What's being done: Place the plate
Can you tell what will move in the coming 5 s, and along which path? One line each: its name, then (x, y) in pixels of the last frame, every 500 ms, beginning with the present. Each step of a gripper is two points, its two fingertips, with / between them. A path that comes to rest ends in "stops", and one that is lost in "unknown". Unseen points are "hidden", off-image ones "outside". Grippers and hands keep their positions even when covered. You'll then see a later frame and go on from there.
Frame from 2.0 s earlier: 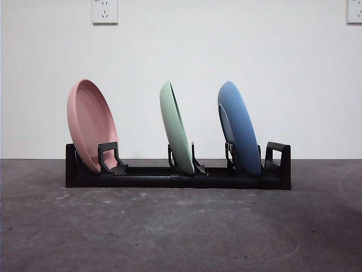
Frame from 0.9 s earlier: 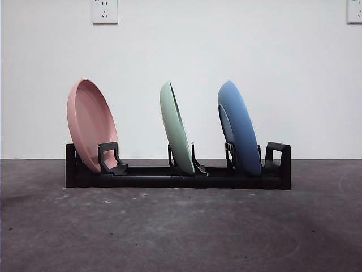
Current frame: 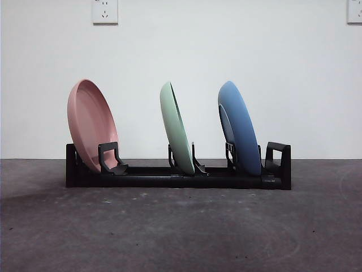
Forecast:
blue plate: (240, 128) (240, 128) (240, 128) (240, 128) (240, 128) (240, 128) (240, 128) (240, 128) (239, 126) (241, 109) (250, 62)
right gripper: outside outside outside outside (260, 0)/(290, 49) (225, 35)/(256, 76) (213, 67)/(239, 93) (217, 86)/(234, 97) (220, 87)/(224, 89) (224, 77)/(228, 79) outside

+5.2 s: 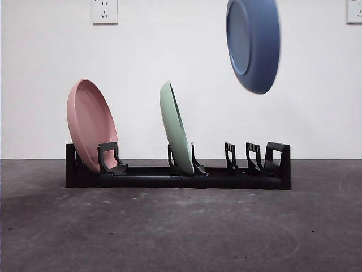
blue plate: (254, 41) (265, 17) (269, 49) (233, 147) (197, 196) (195, 216) (194, 221) stops
left gripper: outside outside outside outside outside outside outside outside (45, 54)/(95, 67) (58, 62)/(101, 83) (72, 70)/(101, 90)
right gripper: outside outside outside (183, 146)/(188, 136) (148, 221)/(153, 209) (142, 244)/(155, 219) (158, 97)/(175, 78) outside outside outside outside

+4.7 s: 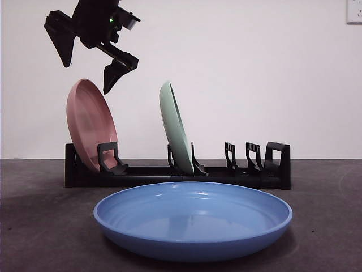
pink plate: (93, 126) (93, 126) (93, 126) (92, 126) (91, 125) (88, 111) (90, 92) (87, 56) (82, 32) (103, 10) (151, 2)
left gripper: (67, 67)/(105, 94) (75, 72)/(98, 88) (77, 77)/(91, 86) (80, 81)/(86, 85) (79, 81)/(83, 83) (80, 65)/(85, 68) (80, 47)/(84, 51) (70, 10)/(75, 14) outside outside outside

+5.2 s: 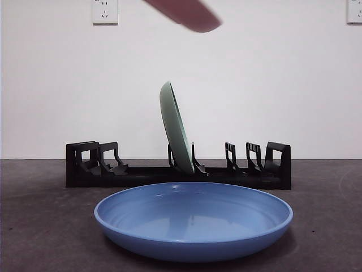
pink plate: (175, 2) (184, 30) (178, 143) (197, 177) (197, 199) (192, 209) stops
left gripper: outside outside (112, 94)/(119, 95) (121, 135)/(127, 134) (115, 155)/(140, 140) (92, 114)/(145, 77) outside outside outside outside outside
right gripper: outside outside outside outside outside outside outside outside (156, 28)/(182, 63) (158, 71)/(175, 89) (164, 85)/(168, 87)

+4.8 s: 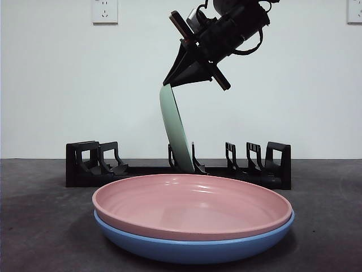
green plate: (176, 128) (178, 110) (190, 62) (215, 17) (229, 4) (222, 25) (212, 102) (193, 175) (196, 200) stops
right gripper: (163, 85)/(168, 87) (166, 67)/(170, 69) (169, 33)/(173, 35) outside outside outside (154, 130)/(159, 121) (135, 175)/(141, 165) (146, 188)/(153, 176) (178, 21)/(189, 0) outside

